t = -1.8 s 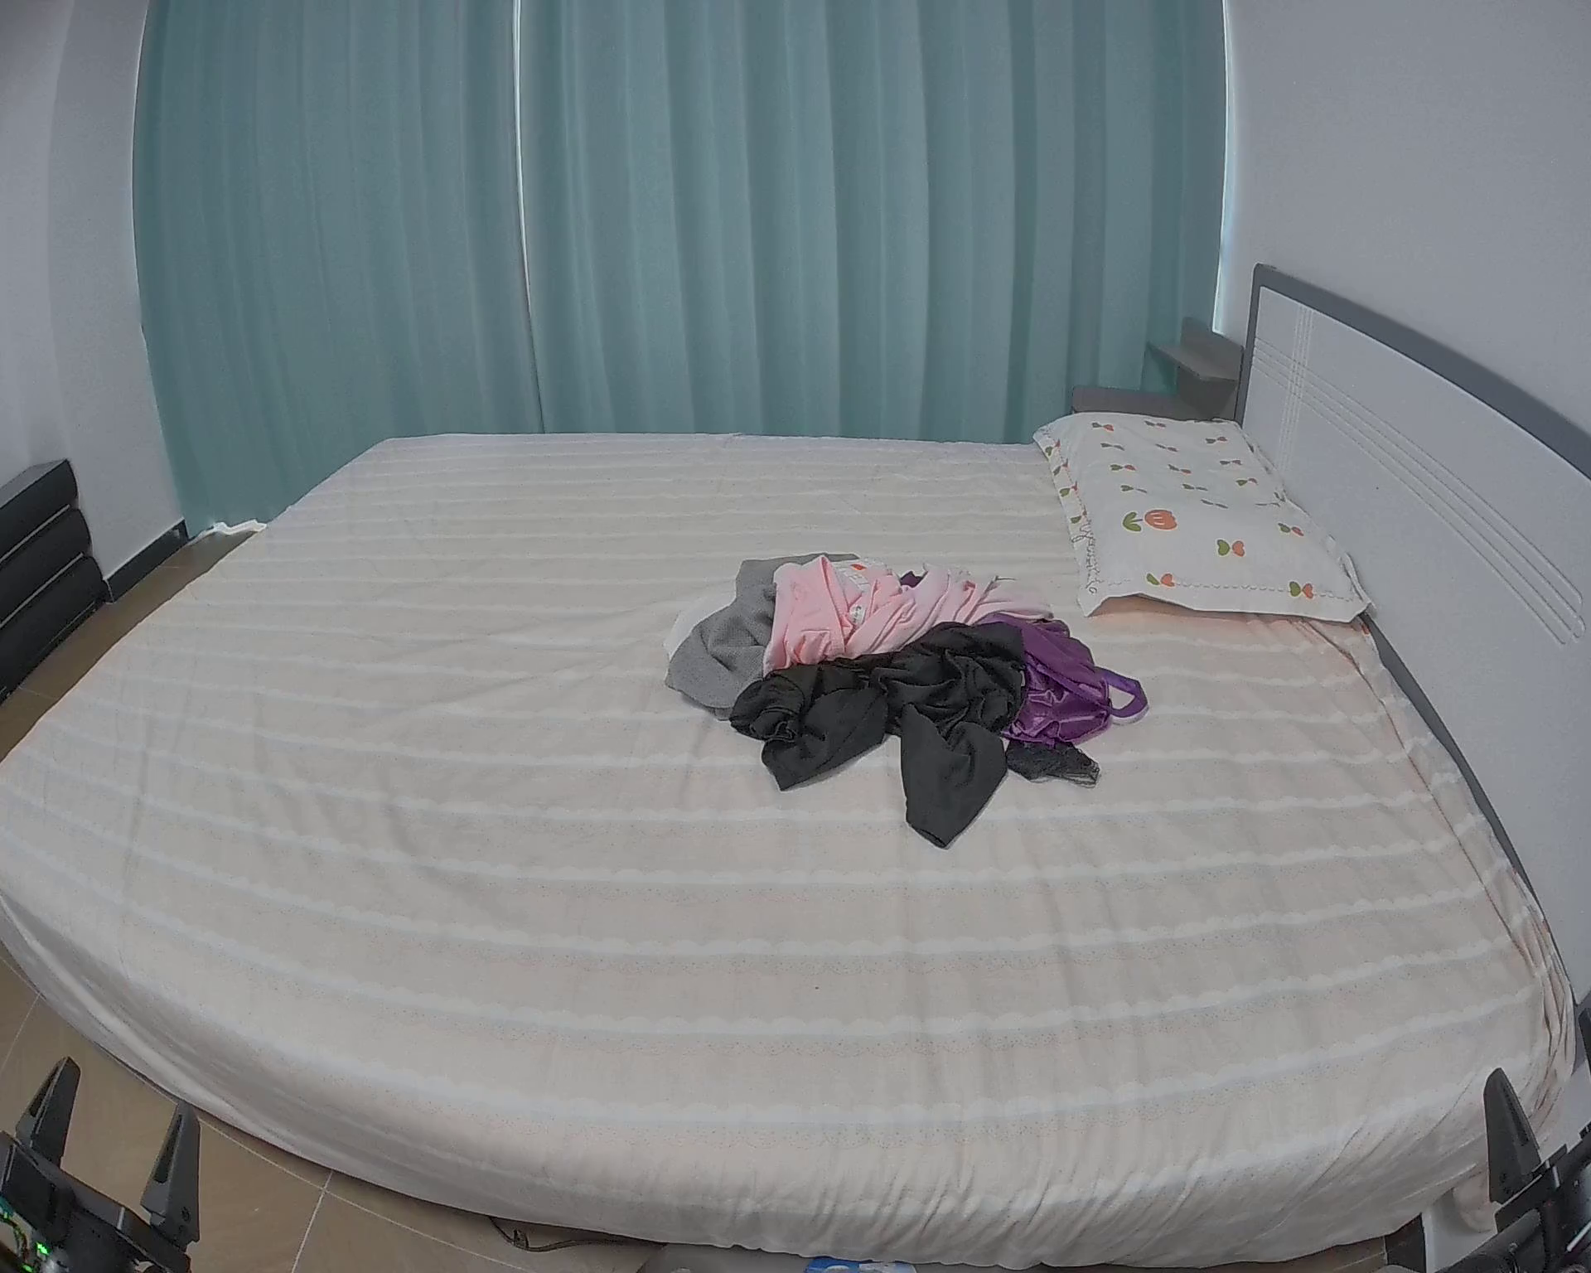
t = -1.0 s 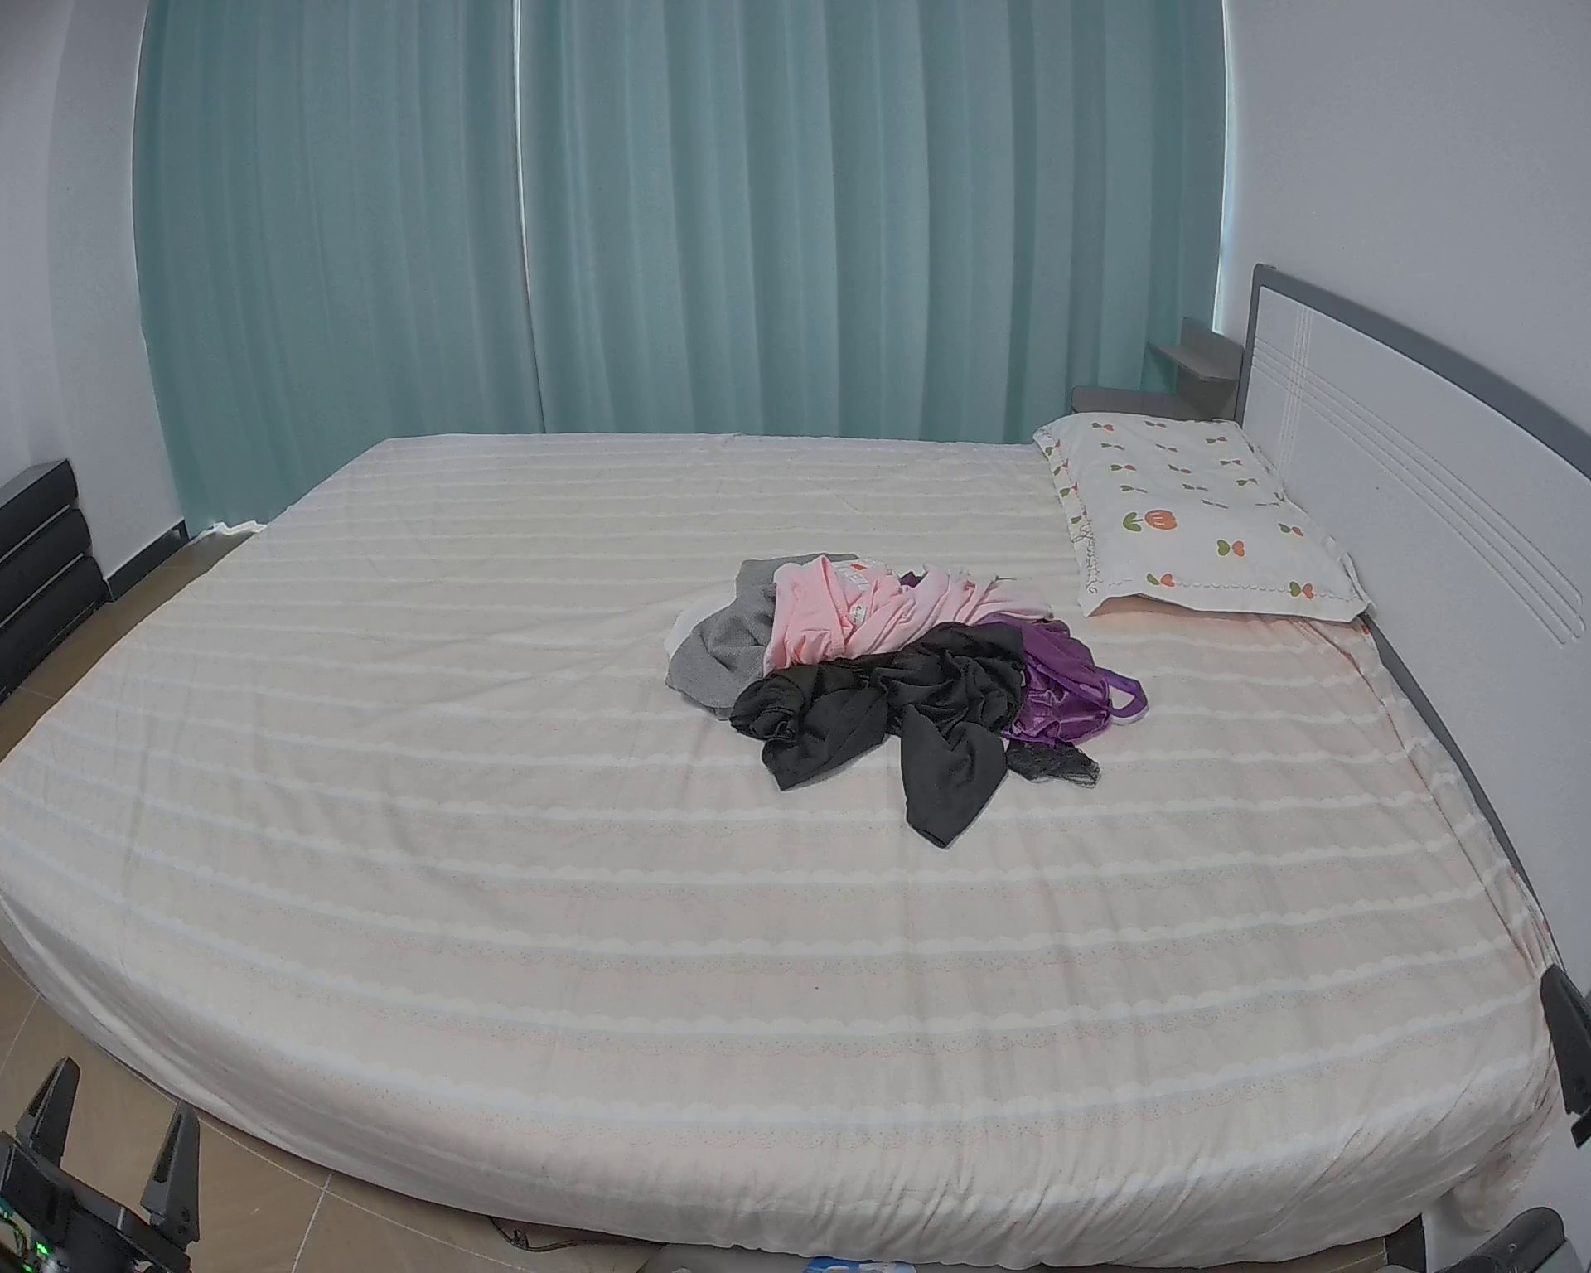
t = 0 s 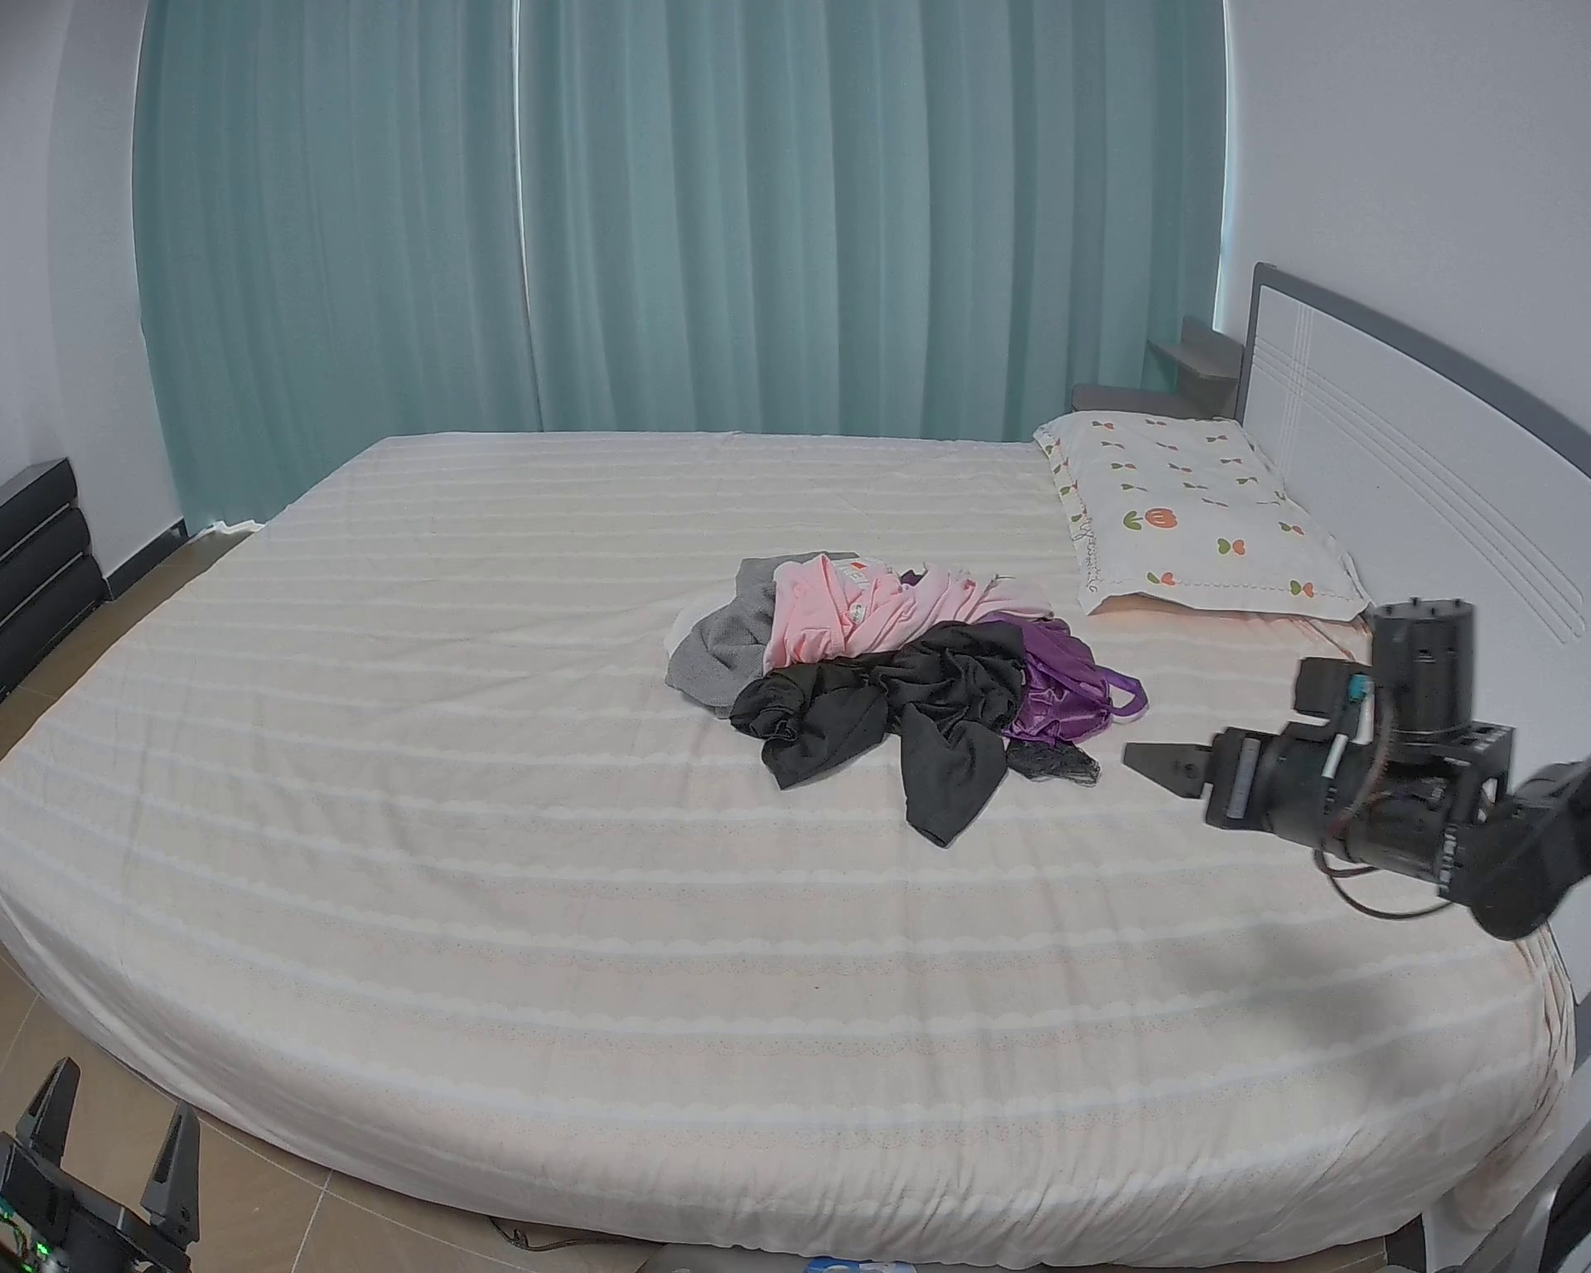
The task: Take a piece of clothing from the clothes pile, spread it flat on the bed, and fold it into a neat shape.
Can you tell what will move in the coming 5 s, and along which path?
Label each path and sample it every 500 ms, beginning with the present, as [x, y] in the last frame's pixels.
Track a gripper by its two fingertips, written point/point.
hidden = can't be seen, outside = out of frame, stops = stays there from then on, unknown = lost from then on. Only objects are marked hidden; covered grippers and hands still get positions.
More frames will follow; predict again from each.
black shirt: [895, 711] [895, 711] [895, 711] [895, 711] [895, 711] [899, 711] [911, 715] [940, 718] [977, 709] [1004, 706] [1019, 714]
robot's left gripper: [74, 1062]/[184, 1105] [74, 1062]/[184, 1105] [74, 1062]/[184, 1105] [74, 1062]/[184, 1105] [74, 1062]/[184, 1105] [74, 1062]/[184, 1105] [74, 1062]/[184, 1105] [74, 1059]/[185, 1115] [2, 984]/[89, 1053] [101, 911]/[203, 985] [308, 952]/[422, 1030]
robot's right gripper: [1126, 758]/[1226, 771] [937, 734]/[1028, 773] [927, 785]/[1007, 831] [913, 788]/[990, 836] [938, 814]/[943, 818] [959, 805]/[963, 809] [1016, 765]/[1020, 769] [1082, 637]/[1086, 642] [1111, 552]/[1115, 557] [1123, 519]/[1127, 525] [1140, 486]/[1144, 492]

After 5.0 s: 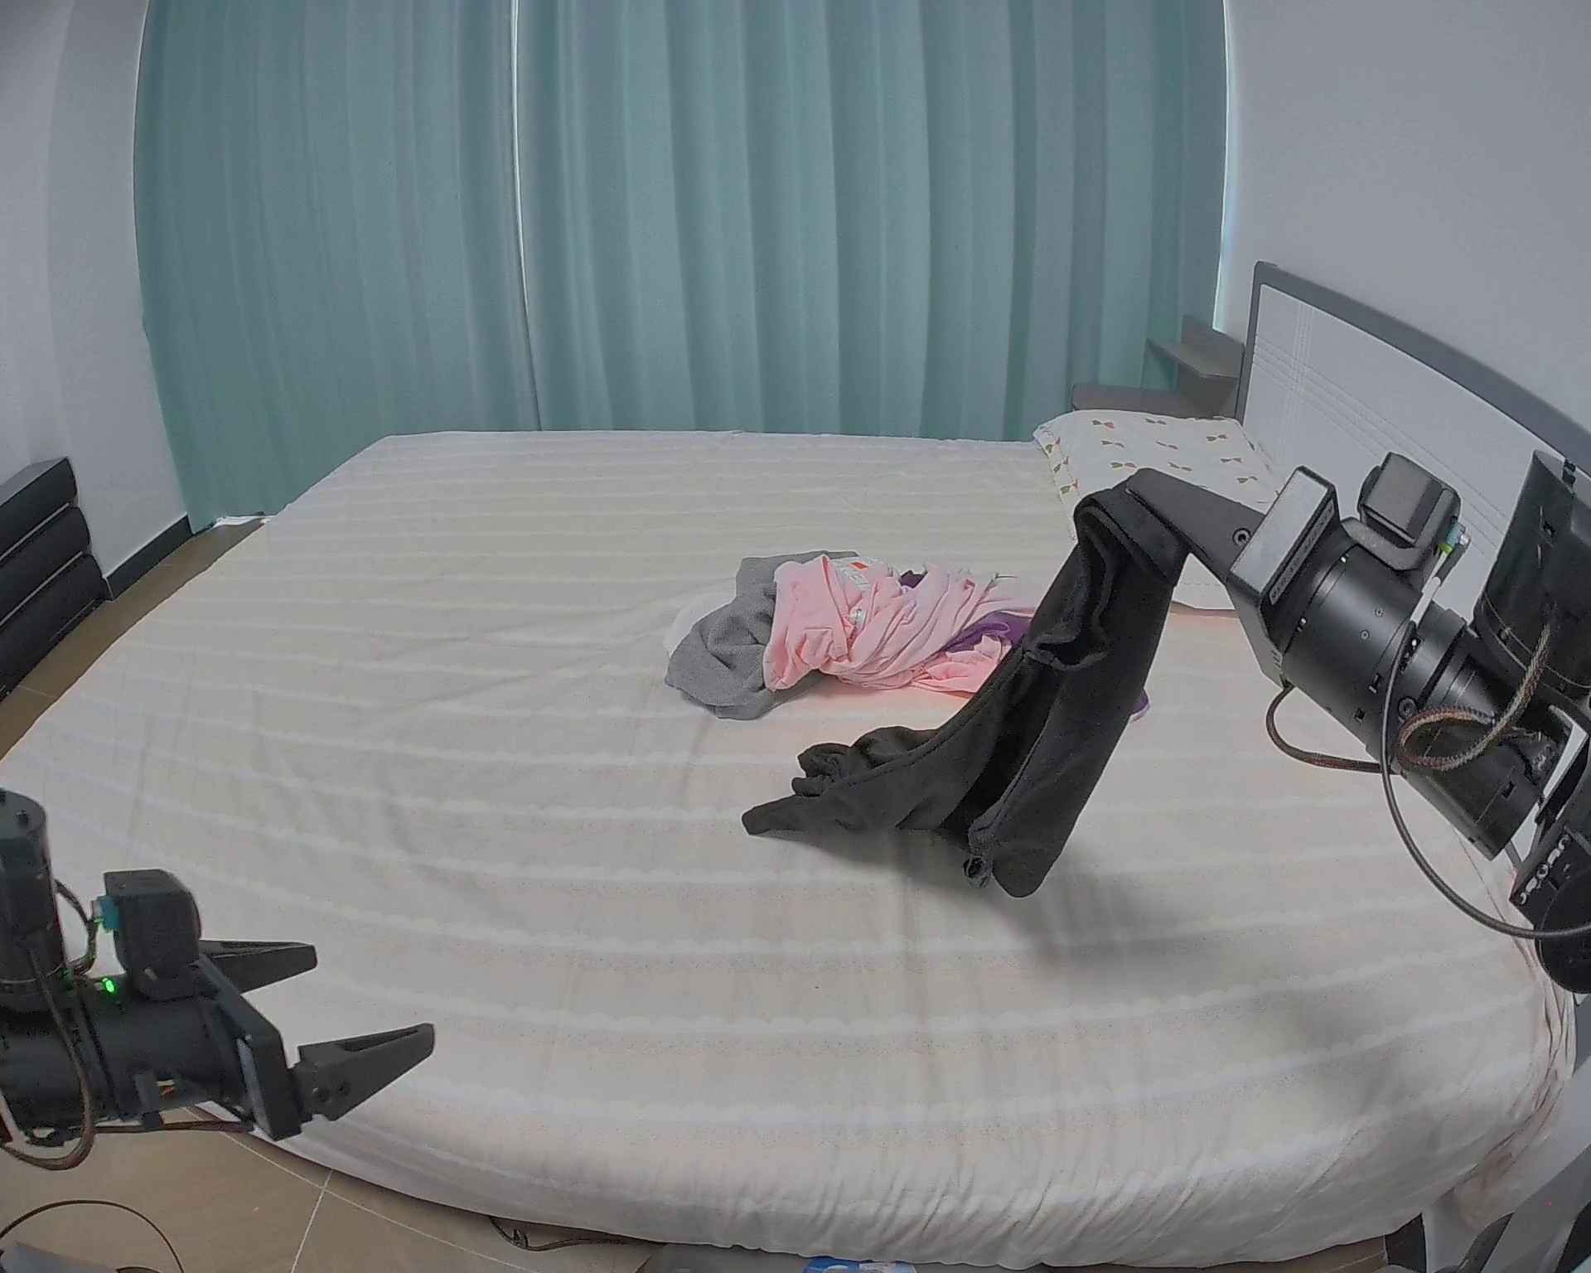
black shirt: [1019, 714] [1019, 714] [1016, 718] [1014, 722] [1017, 726] [1014, 727] [949, 694] [915, 740] [922, 782] [930, 787] [940, 784]
robot's left gripper: [308, 952]/[422, 1030] [503, 889]/[625, 940] [670, 824]/[785, 861] [738, 809]/[845, 841] [797, 808]/[873, 822] [771, 820]/[777, 820] [616, 652]/[623, 650] [556, 676]/[563, 673] [573, 745]/[580, 742] [574, 739]/[580, 736] [570, 726]/[577, 723]
robot's right gripper: [1140, 486]/[1144, 492] [1138, 481]/[1142, 487] [1138, 483]/[1142, 490] [1132, 483]/[1136, 489] [1134, 487]/[1138, 493] [1164, 500]/[1168, 505] [1210, 414]/[1214, 420] [1209, 485]/[1213, 490] [1191, 574]/[1195, 578] [1187, 571]/[1191, 576] [1187, 558]/[1191, 563]

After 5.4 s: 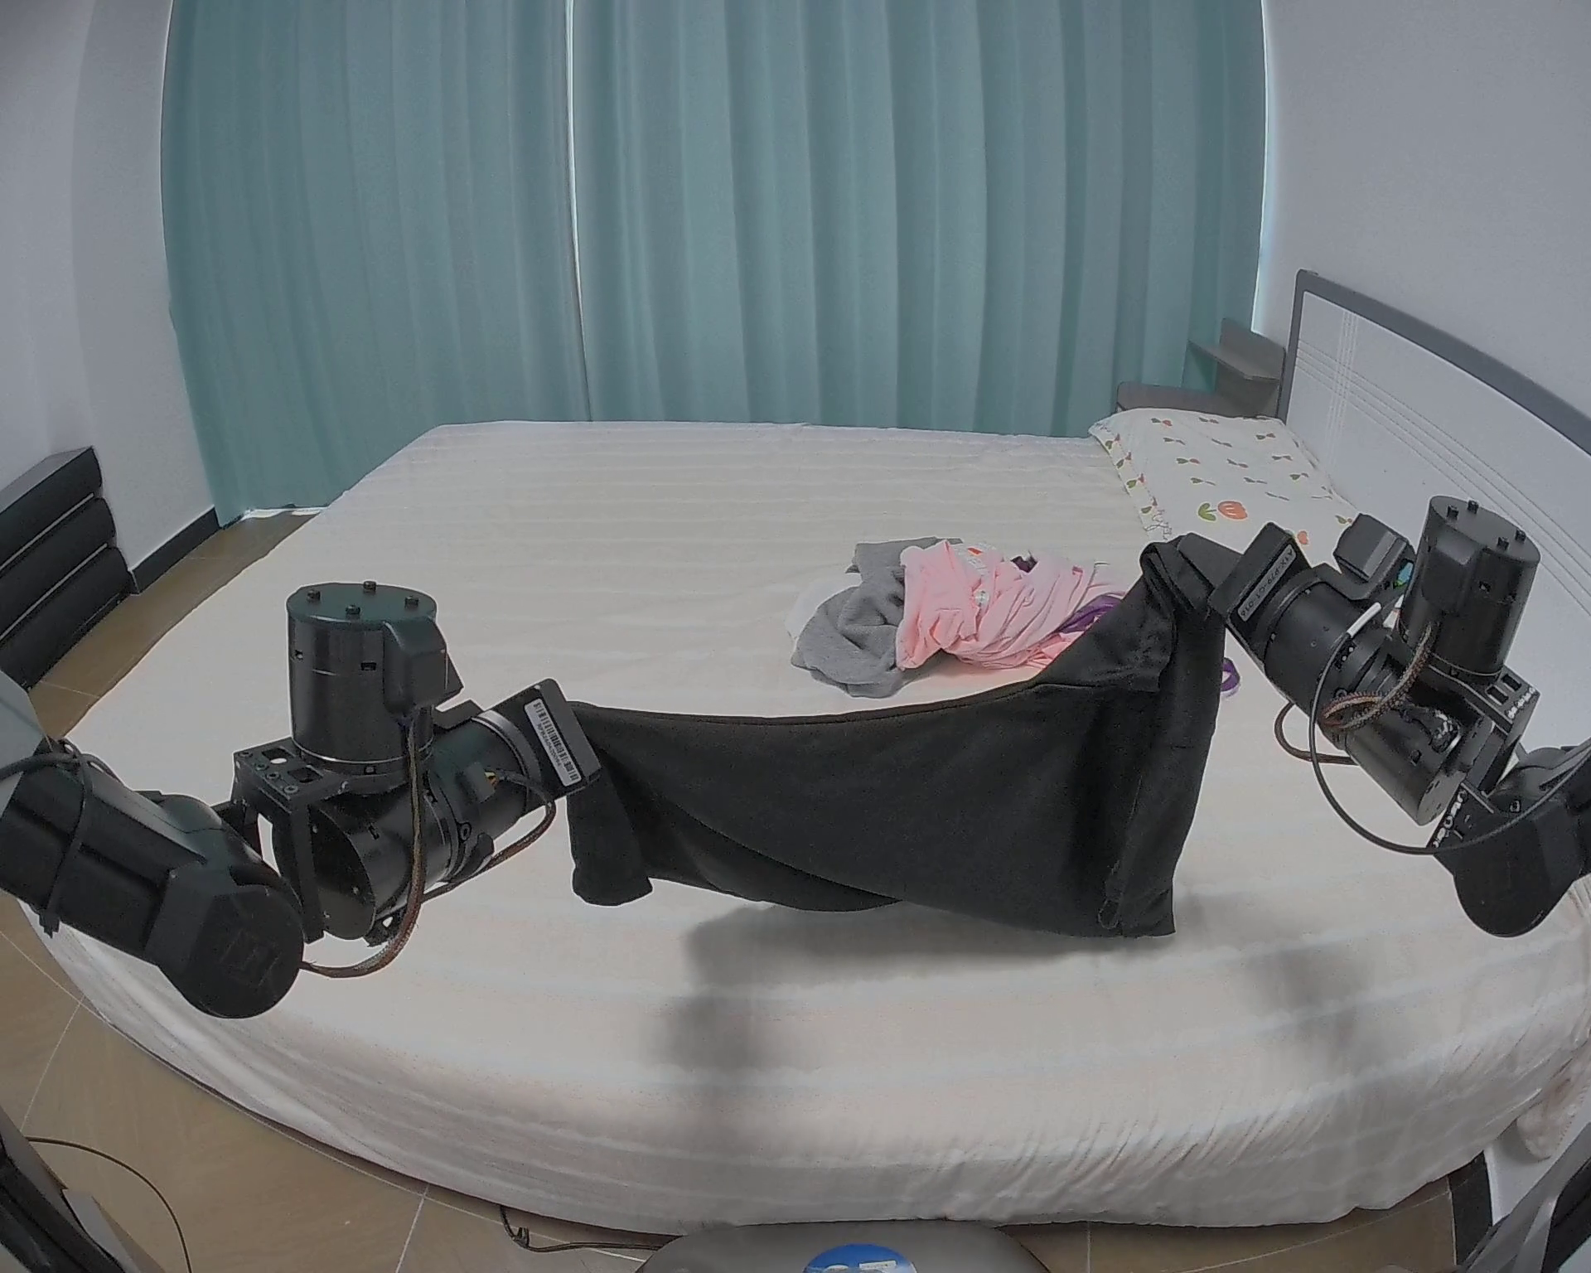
black shirt: [940, 778] [942, 781] [944, 787] [943, 792] [938, 796] [933, 800] [932, 813] [938, 796] [928, 713] [910, 730] [893, 790]
robot's left gripper: [561, 719]/[568, 715] [559, 718]/[566, 714] [550, 722]/[556, 718] [541, 722]/[548, 718] [521, 739]/[527, 735] [519, 731]/[525, 727] [514, 743]/[520, 739] [527, 764]/[533, 761] [483, 641]/[490, 636] [521, 493]/[528, 487] [576, 536]/[582, 532]
robot's right gripper: [1187, 549]/[1191, 554] [1188, 540]/[1192, 545] [1187, 543]/[1191, 548] [1187, 553]/[1191, 558] [1186, 556]/[1190, 561] [1187, 560]/[1191, 565] [1199, 566]/[1203, 571] [1258, 559]/[1262, 564] [1408, 345]/[1410, 353] [1321, 324]/[1324, 331] [1229, 412]/[1233, 418]

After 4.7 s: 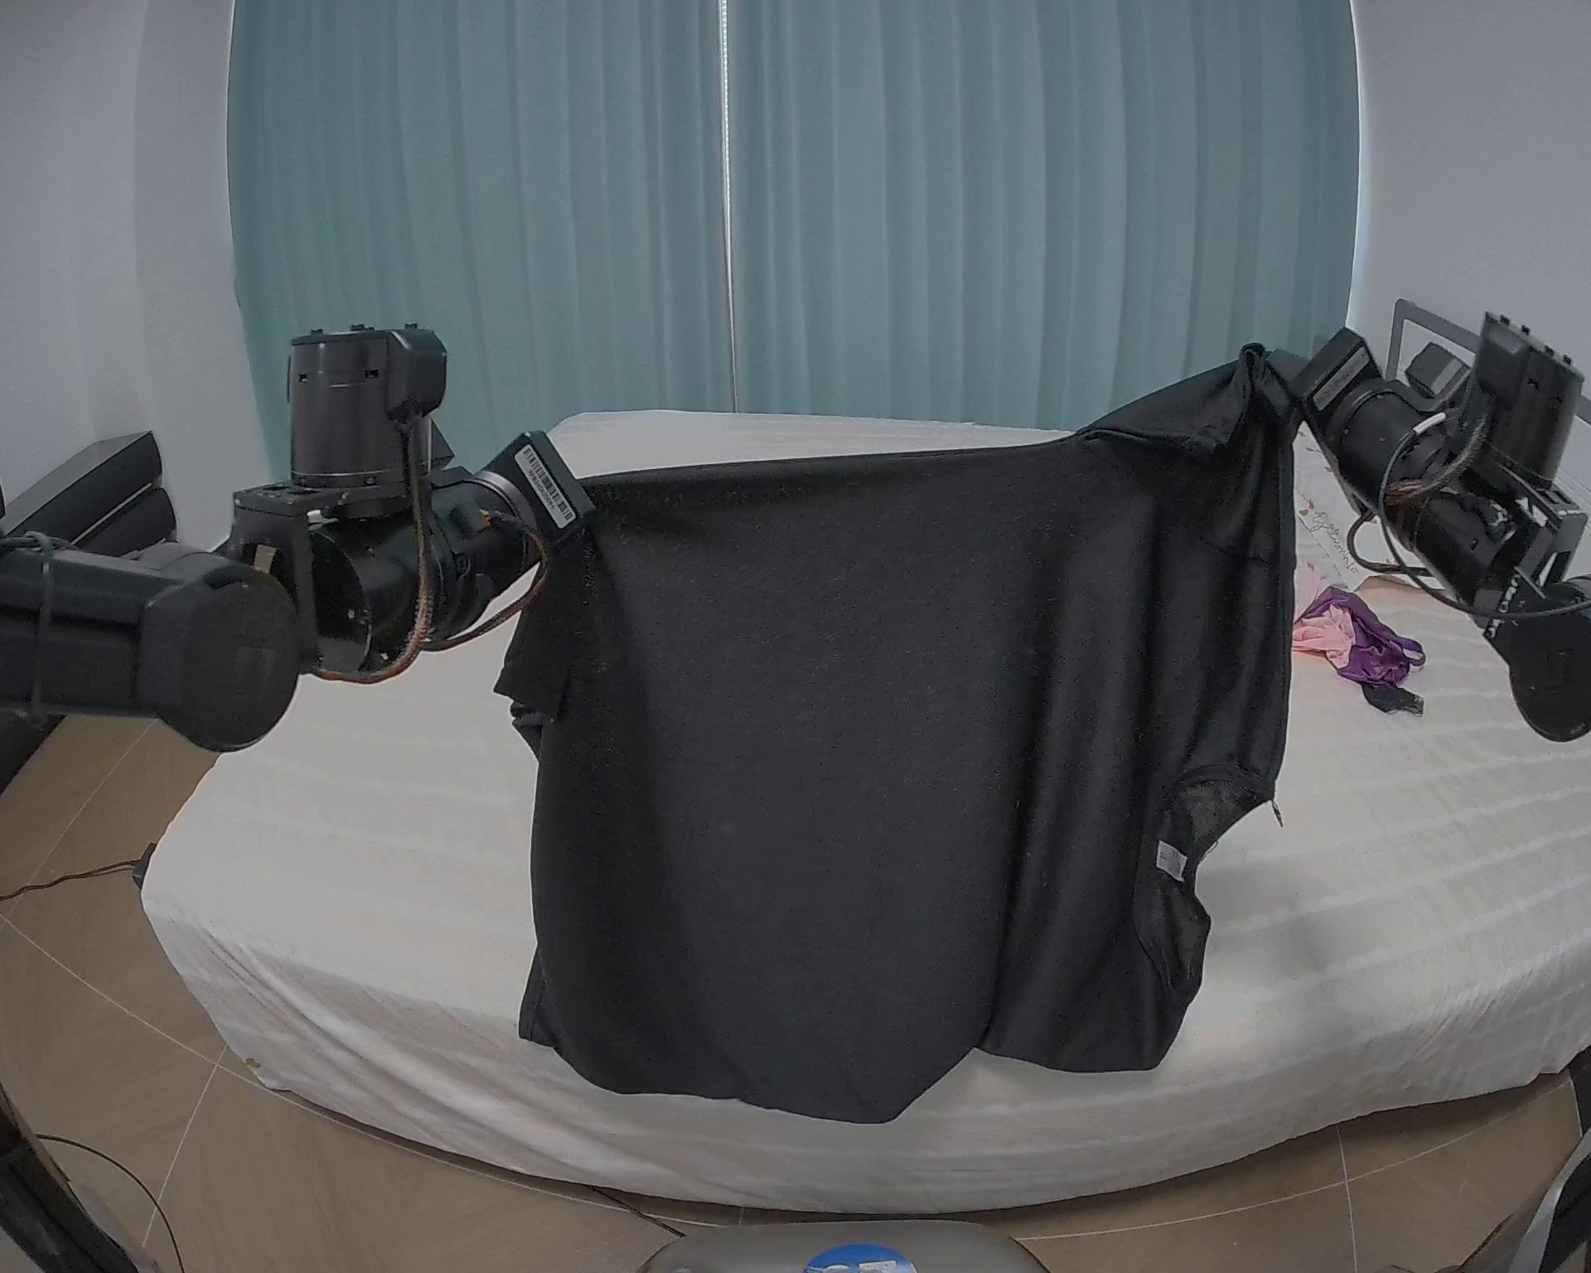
black shirt: [902, 748] [887, 817] [871, 886] [843, 925] [836, 954] [840, 966] [840, 967] [830, 966] [812, 969] [810, 973] [845, 975]
robot's left gripper: [553, 509]/[560, 503] [589, 578]/[594, 573] [628, 631]/[633, 628] [603, 692]/[680, 631] [561, 733]/[641, 671] [561, 807]/[645, 745] [512, 838]/[595, 763] [506, 846]/[587, 759] [498, 843]/[579, 755] [493, 857]/[574, 769] [489, 858]/[566, 769]
robot's right gripper: [1277, 369]/[1280, 375] [1200, 464]/[1204, 468] [1154, 548]/[1158, 553] [1082, 588]/[1150, 651] [1113, 635]/[1178, 696] [1116, 716]/[1182, 776] [1134, 738]/[1196, 804] [1125, 743]/[1189, 808] stops

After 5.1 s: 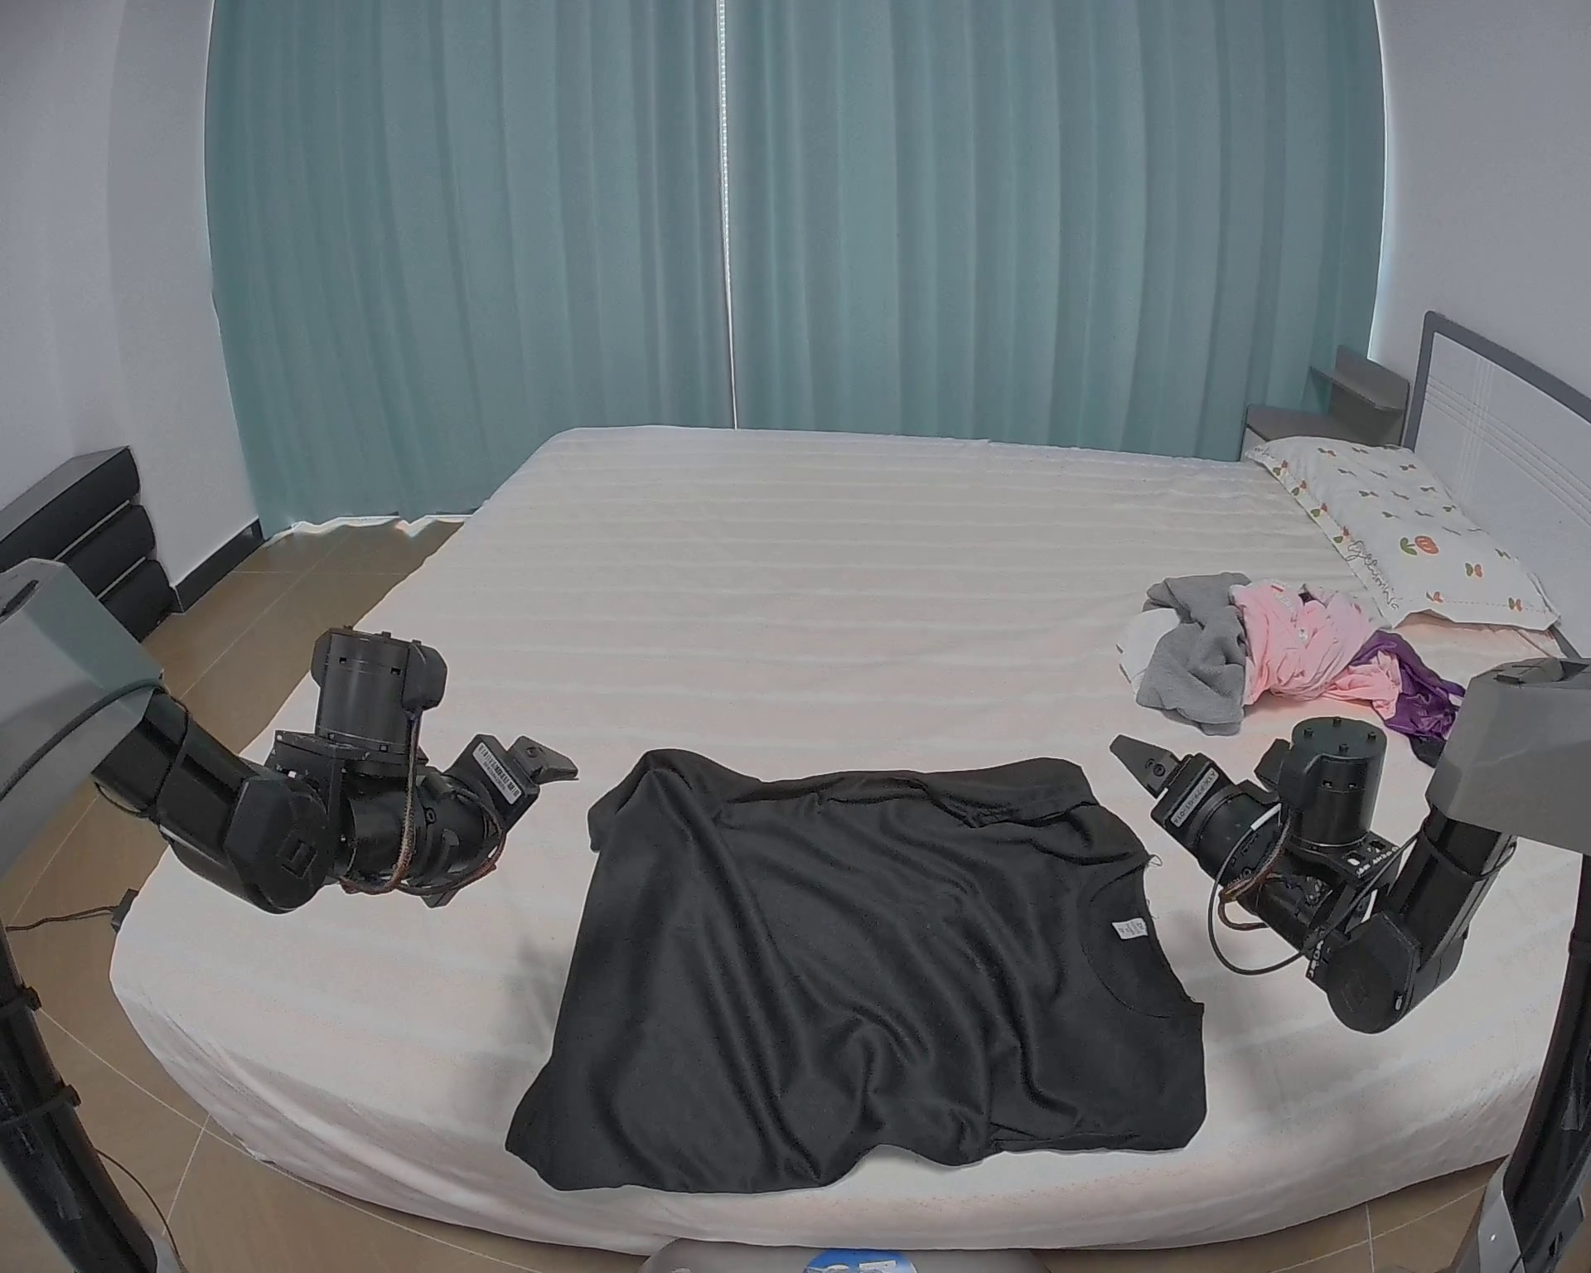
black shirt: [860, 975] [868, 982] [868, 1012] stops
robot's left gripper: [491, 859]/[570, 769] [496, 856]/[575, 767] [505, 859]/[585, 771] [535, 807]/[613, 725] [566, 812]/[644, 750] [575, 846]/[654, 788] [614, 826]/[633, 812] [613, 806]/[619, 803] [608, 774]/[613, 770] [591, 746]/[596, 741] [590, 741]/[595, 736]
robot's right gripper: [1122, 747]/[1187, 811] [1120, 748]/[1185, 812] [1116, 756]/[1182, 819] [1114, 765]/[1180, 827] [1118, 778]/[1184, 839] [1119, 793]/[1184, 853] [1112, 804]/[1178, 862] [1103, 800]/[1168, 858] [1087, 779]/[1154, 838] [1079, 759]/[1148, 815] [1085, 801]/[1119, 827]

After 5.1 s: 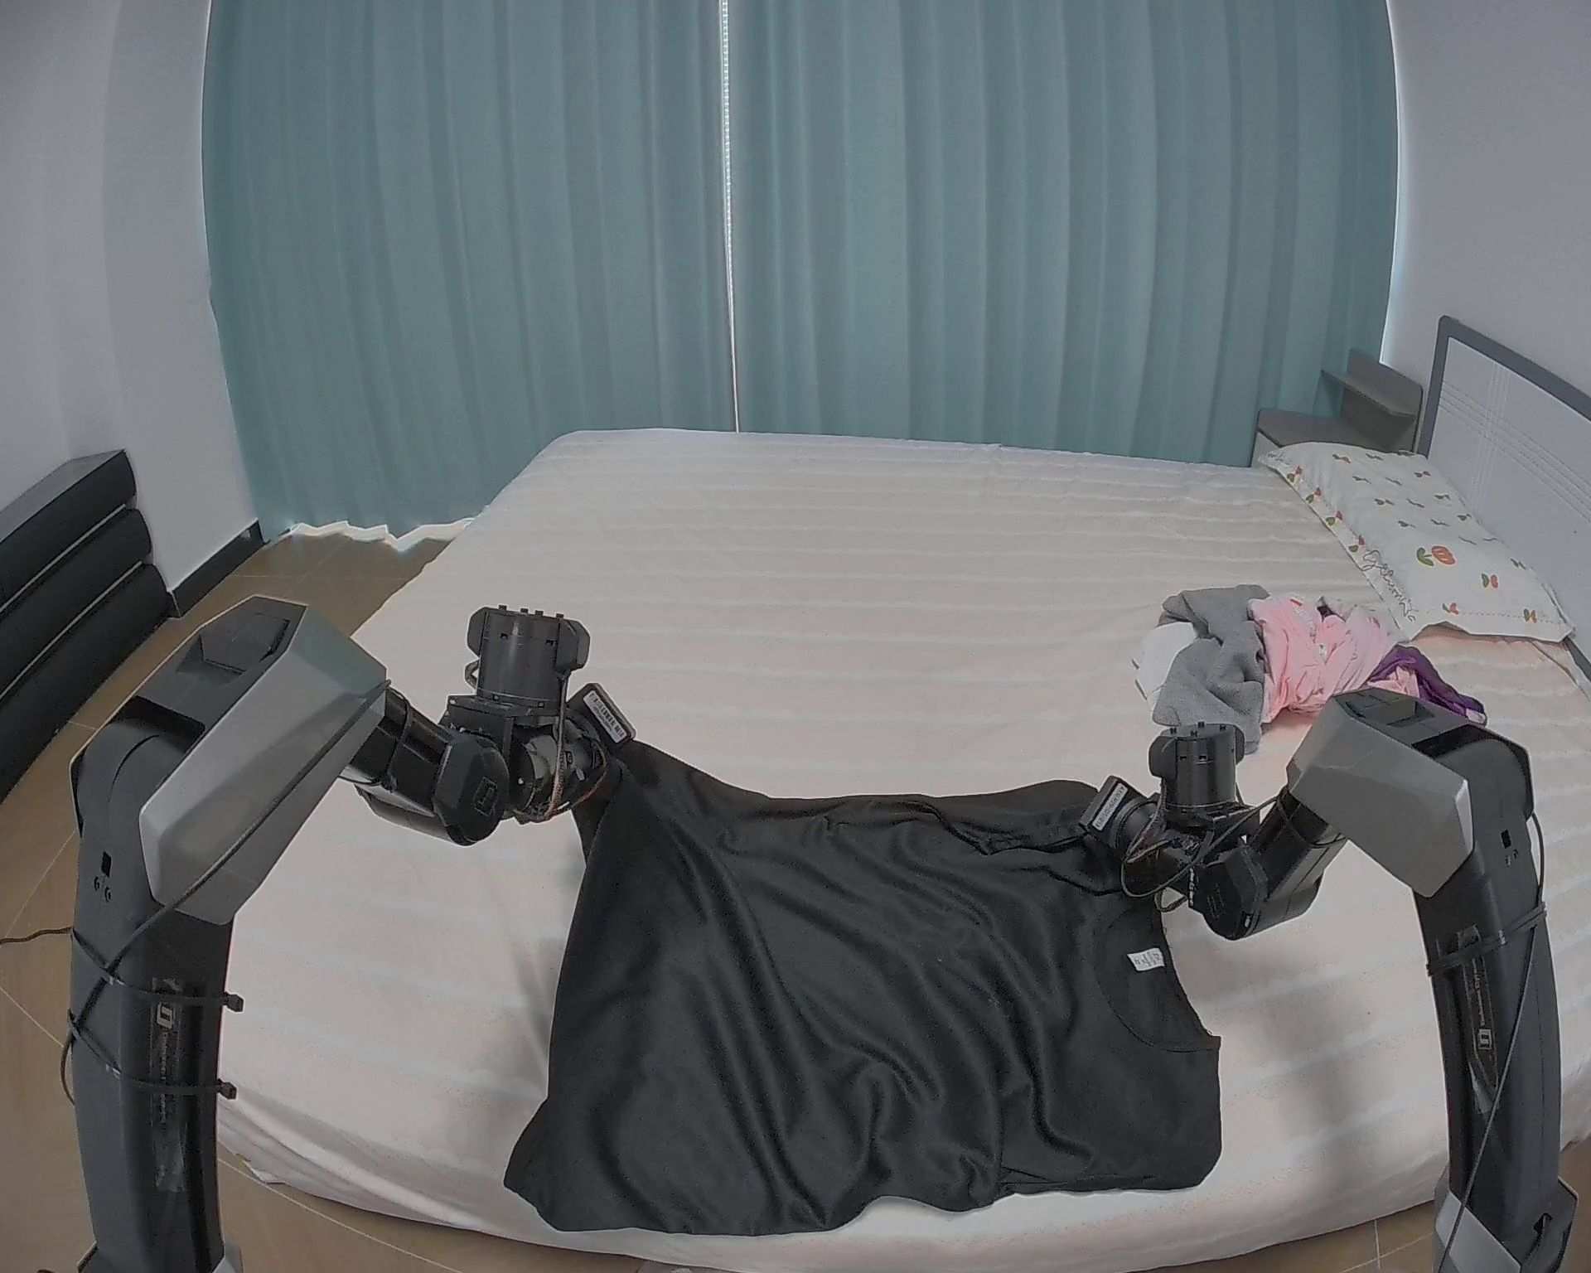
black shirt: [863, 1002] [854, 973] [833, 905] [837, 949] [838, 961] [838, 962] [837, 950] [836, 935] stops
robot's left gripper: [589, 742]/[595, 737] [563, 698]/[568, 694] [538, 627]/[542, 623] [555, 703]/[561, 697] [520, 762]/[590, 695] [470, 798]/[550, 721] [439, 890]/[527, 810] [451, 966]/[542, 895] [485, 1025]/[571, 956] [480, 1053]/[569, 992] [495, 1032]/[500, 1028]
robot's right gripper: [1095, 811]/[1106, 819] [1143, 727]/[1146, 730] [1163, 642]/[1167, 645] [1130, 700]/[1140, 710] [1111, 694]/[1171, 751] [1148, 739]/[1208, 800] [1157, 803]/[1222, 863] [1130, 847]/[1200, 902] [1128, 877]/[1200, 930] [1129, 903]/[1198, 959] [1130, 905]/[1199, 963]

